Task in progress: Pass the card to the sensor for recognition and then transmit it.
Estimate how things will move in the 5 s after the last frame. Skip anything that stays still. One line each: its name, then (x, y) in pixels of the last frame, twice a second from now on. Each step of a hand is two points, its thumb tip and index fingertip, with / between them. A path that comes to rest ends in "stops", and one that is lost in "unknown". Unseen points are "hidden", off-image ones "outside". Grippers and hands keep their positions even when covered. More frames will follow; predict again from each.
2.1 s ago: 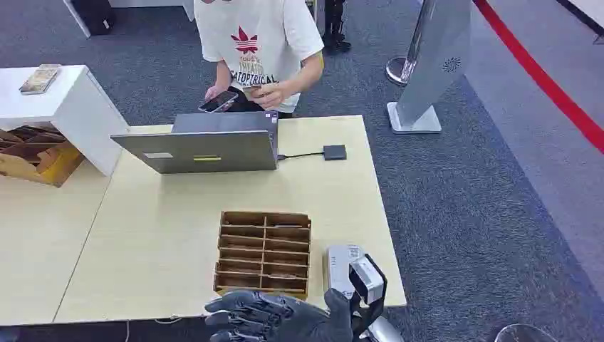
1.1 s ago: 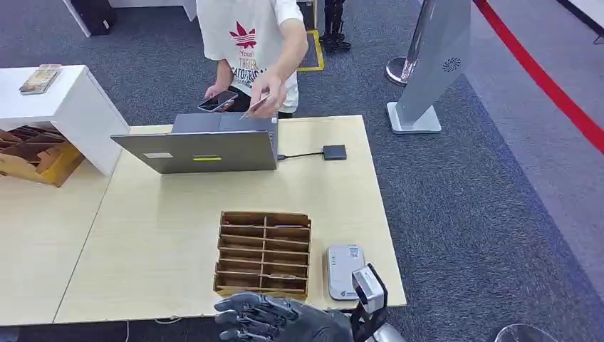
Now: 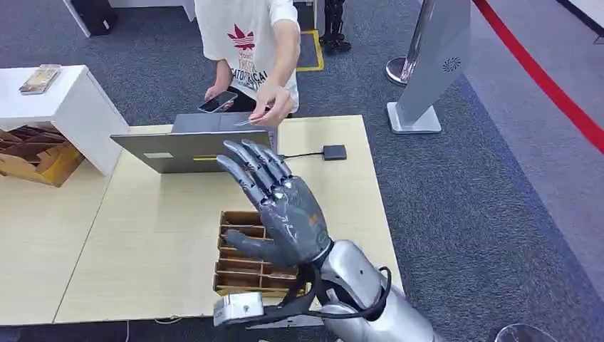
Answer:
gold printed card: (248, 122) hidden (253, 148) (260, 140) (269, 136) (262, 141) (251, 156) (273, 181) (304, 209) (335, 237) (344, 244)
gray robot hand: (226, 235)/(217, 158) (235, 191)/(206, 125) (247, 166)/(210, 109) (259, 149)/(238, 118) (269, 143)/(259, 126) (264, 146)/(260, 128) (260, 158)/(266, 138) (283, 180)/(292, 163) (312, 208)/(319, 192) (341, 237)/(346, 222) (348, 246)/(349, 231)
human hand on the right: (252, 117)/(255, 123) (253, 120)/(257, 127) (260, 121)/(266, 130) (265, 115)/(270, 125) (273, 114)/(276, 126) (279, 123)/(278, 135) (276, 131)/(275, 141) (272, 133)/(275, 143) (271, 135)/(277, 146) (271, 137)/(280, 149) (271, 137)/(281, 150)

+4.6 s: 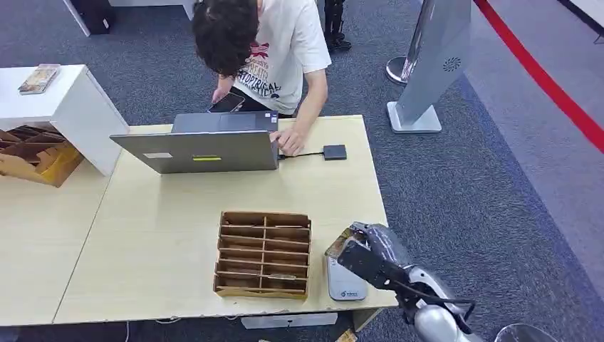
gold printed card: (342, 243) (344, 244) (347, 246) (349, 248) (351, 249) stops

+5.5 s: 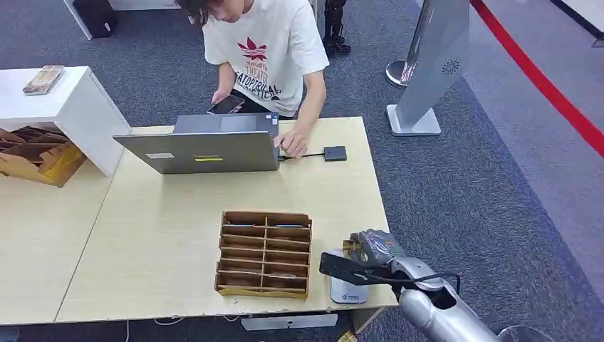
gold printed card: (356, 248) (356, 233) (371, 219) (397, 207) (381, 180) (337, 142) (293, 105) hidden hidden hidden (304, 136)
gray robot hand: (356, 251)/(352, 236) (358, 235)/(359, 221) (375, 222)/(379, 210) (403, 212)/(408, 201) (387, 185)/(392, 173) (343, 147)/(347, 133) (298, 109)/(301, 93) (278, 107)/(282, 80) (273, 131)/(280, 83) (269, 180)/(271, 136) (265, 234)/(265, 201)
human hand on the right: (275, 141)/(284, 152) (275, 140)/(284, 151) (277, 141)/(285, 150) (279, 143)/(286, 150) (279, 131)/(286, 138) (279, 110)/(285, 117) (279, 90)/(284, 97) (289, 91)/(296, 101) (306, 108)/(318, 121) (283, 73)/(283, 85) (255, 26)/(240, 37)

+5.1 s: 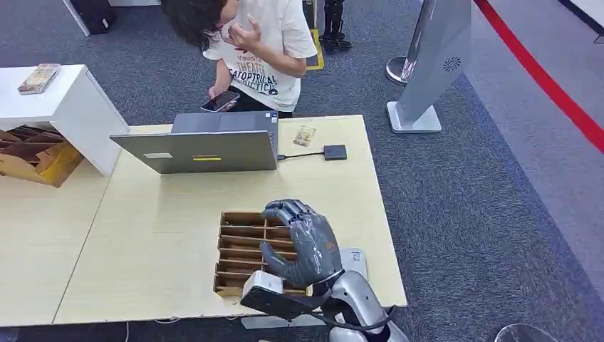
gold printed card: (289, 226) hidden hidden hidden hidden (289, 226) (292, 222) (296, 219) (300, 216) (302, 213) (304, 209)
brown cardboard organizer: (263, 255) (263, 255) (263, 255) (263, 255) (263, 255) (263, 255) (265, 253) (266, 250) (268, 248) (271, 245) (273, 243)
gray robot hand: (264, 245)/(263, 214) (265, 249)/(262, 227) (267, 248)/(264, 231) (274, 239)/(270, 221) (282, 239)/(278, 218) (291, 239)/(287, 214) (294, 233)/(291, 213) (297, 226)/(295, 212) (301, 220)/(299, 210) (303, 217)/(301, 207) (305, 214)/(303, 203)
human hand on the right: (249, 17)/(231, 27) (254, 35)/(241, 44) (266, 68)/(264, 80) (285, 114)/(299, 132) (282, 124)/(291, 137) (278, 133)/(284, 142) stops

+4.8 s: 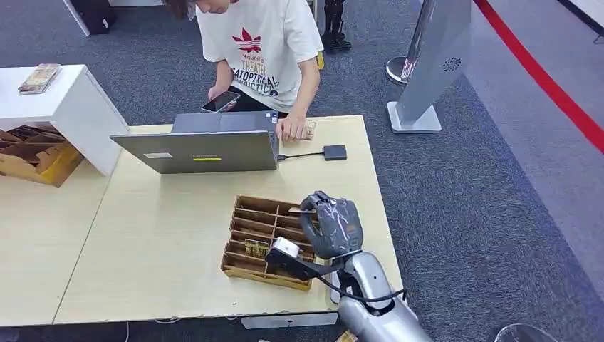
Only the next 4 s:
gold printed card: (303, 211) (305, 206) (315, 169) (291, 131) (259, 105) (258, 113) (299, 137) stops
gray robot hand: (305, 215)/(303, 205) (306, 211)/(304, 201) (316, 178)/(315, 167) (293, 142)/(291, 129) (262, 112)/(258, 99) (234, 133)/(232, 100) (182, 221)/(172, 152) (266, 261)/(165, 258) (290, 291)/(190, 307)
human hand on the right: (277, 132)/(283, 141) (278, 132)/(284, 141) (278, 130)/(284, 139) (281, 110)/(295, 116) (264, 81)/(277, 91) (263, 107)/(268, 115) (298, 139)/(307, 149) (285, 189)/(320, 205) (274, 203)/(315, 219)

